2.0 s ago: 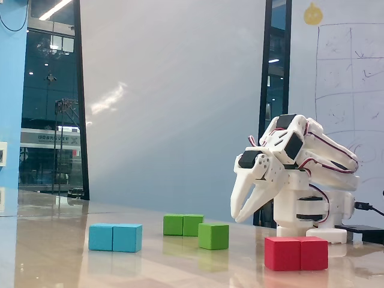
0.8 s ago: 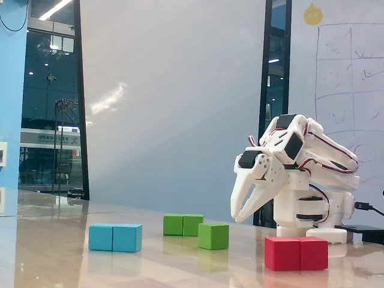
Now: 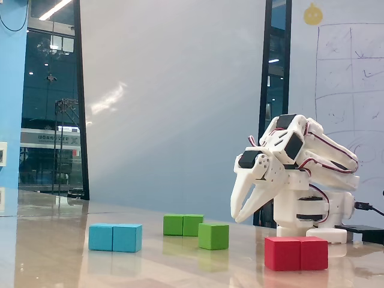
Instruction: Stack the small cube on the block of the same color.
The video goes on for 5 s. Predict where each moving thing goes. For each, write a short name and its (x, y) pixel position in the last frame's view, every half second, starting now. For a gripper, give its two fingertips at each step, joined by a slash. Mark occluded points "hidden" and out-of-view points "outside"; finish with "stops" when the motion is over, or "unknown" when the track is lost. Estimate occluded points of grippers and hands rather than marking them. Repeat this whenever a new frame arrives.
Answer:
gripper: (238, 219)/(238, 219) (231, 194)/(231, 194) (219, 194)/(219, 194) (229, 209)/(209, 206) (236, 220)/(206, 223) (234, 230)/(205, 234) (232, 240)/(202, 245) (216, 233)/(185, 235) (220, 239)/(189, 244) (221, 240)/(190, 245) (221, 240)/(204, 243)

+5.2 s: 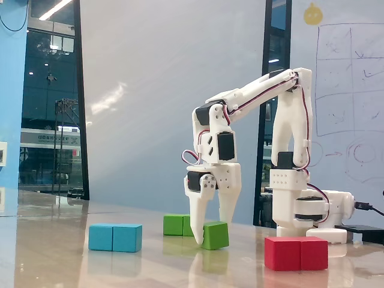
small green cube: (214, 236) (161, 199) (170, 195) (177, 196) (179, 204) (179, 205) (180, 205) (177, 205) stops
gripper: (221, 240)/(204, 243) (167, 207)/(149, 203) (171, 196)/(155, 194) (184, 201)/(168, 200) (188, 209)/(172, 211) (185, 210)/(169, 211) (189, 211)/(164, 214) (187, 214)/(161, 217) (200, 218)/(179, 222) (217, 222)/(193, 212) (232, 226)/(215, 211)

